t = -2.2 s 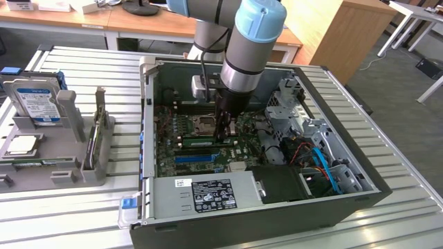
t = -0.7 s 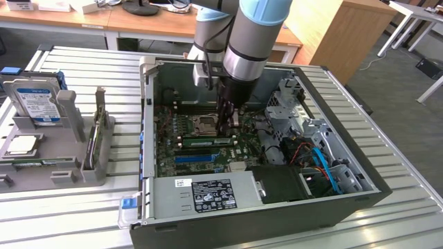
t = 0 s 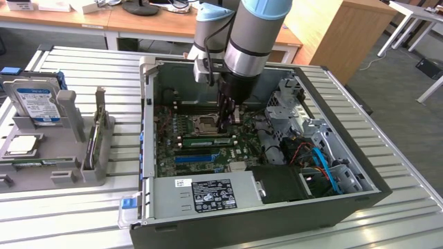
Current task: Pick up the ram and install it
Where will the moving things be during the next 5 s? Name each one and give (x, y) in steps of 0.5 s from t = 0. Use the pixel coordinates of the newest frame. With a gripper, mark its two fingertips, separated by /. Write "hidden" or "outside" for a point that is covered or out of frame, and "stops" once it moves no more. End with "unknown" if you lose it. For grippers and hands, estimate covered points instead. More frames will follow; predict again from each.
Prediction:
black robot gripper: (221, 132)/(221, 129) (221, 132)/(221, 129) (221, 131)/(221, 128) (221, 131)/(221, 128) (221, 130)/(221, 128) (221, 130)/(221, 127) (222, 130)/(222, 127) (225, 129)/(225, 126) (230, 128)/(230, 125) (235, 126)/(235, 124) (239, 126)/(239, 124)

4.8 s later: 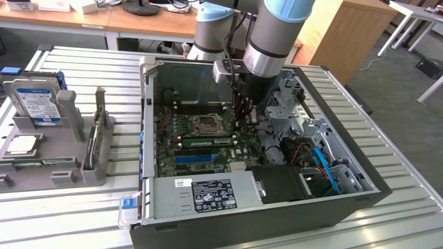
black robot gripper: (238, 126)/(238, 123) (240, 127)/(240, 124) (241, 128)/(241, 125) (241, 129)/(241, 126) (240, 130)/(240, 128) (240, 132)/(240, 129) (239, 134)/(239, 131) (238, 135)/(238, 132) stops

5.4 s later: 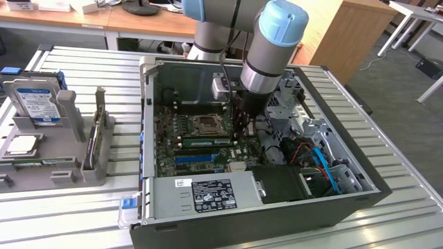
black robot gripper: (237, 138)/(237, 136) (237, 139)/(237, 136) (237, 139)/(237, 136) (237, 138)/(237, 136) (237, 136)/(237, 134) (236, 135)/(236, 132) (231, 136)/(231, 133) (226, 136)/(226, 133) (221, 137)/(221, 134) (216, 137)/(216, 134) (211, 137)/(211, 135)

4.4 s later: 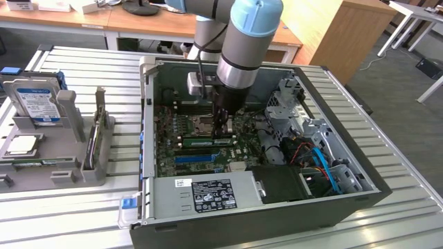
black robot gripper: (217, 137)/(217, 134) (212, 137)/(212, 135) (207, 138)/(207, 135) (203, 138)/(203, 136) stops

